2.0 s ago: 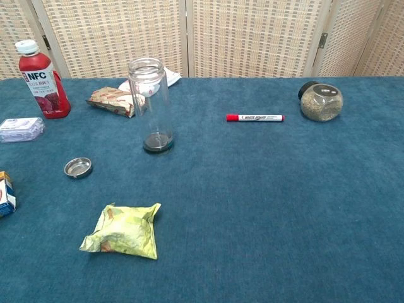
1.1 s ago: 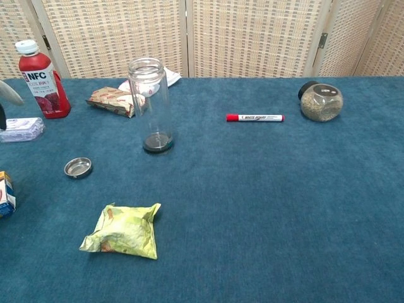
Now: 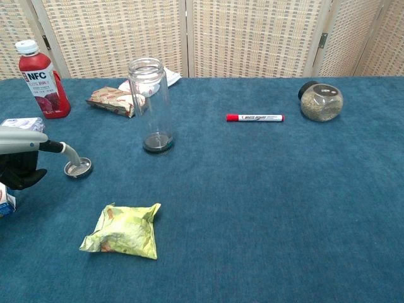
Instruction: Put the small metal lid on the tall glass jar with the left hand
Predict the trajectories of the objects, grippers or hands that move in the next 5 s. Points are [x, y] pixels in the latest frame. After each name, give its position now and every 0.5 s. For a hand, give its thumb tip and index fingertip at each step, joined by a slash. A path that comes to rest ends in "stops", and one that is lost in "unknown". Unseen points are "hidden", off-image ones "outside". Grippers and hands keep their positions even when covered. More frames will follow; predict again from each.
small metal lid: [78, 168] [77, 167] [69, 164] [69, 164] [69, 164] [69, 164] [69, 164] [69, 164] [68, 158] [63, 122] [79, 72]
left robot hand: [46, 170]/[78, 165] [42, 174]/[71, 169] [32, 167]/[61, 162] [46, 149]/[64, 151] [62, 160]/[73, 151] [71, 164]/[75, 154] [72, 162]/[72, 157] [70, 160]/[69, 157] [68, 152]/[67, 149] [63, 114]/[61, 111] [79, 61]/[78, 58]

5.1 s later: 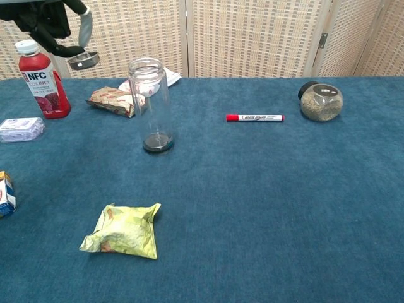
small metal lid: [84, 61] [114, 55] [138, 60] [144, 62] [144, 61] [144, 62] [146, 70] stops
left robot hand: [84, 50]/[82, 47] [115, 43]/[113, 40] [140, 49]/[138, 46] [144, 52]/[142, 49] [140, 53]/[138, 51] [137, 54]/[136, 51] [133, 49]/[137, 47] [122, 42]/[136, 33] [116, 53]/[133, 42] [129, 67]/[147, 56] [126, 74]/[144, 64]

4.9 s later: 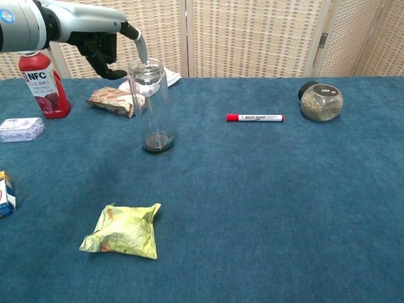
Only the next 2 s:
left robot hand: [127, 73]/[145, 63] [124, 78]/[141, 69] [123, 81]/[140, 71] [111, 54]/[130, 38] [46, 54]/[60, 33]

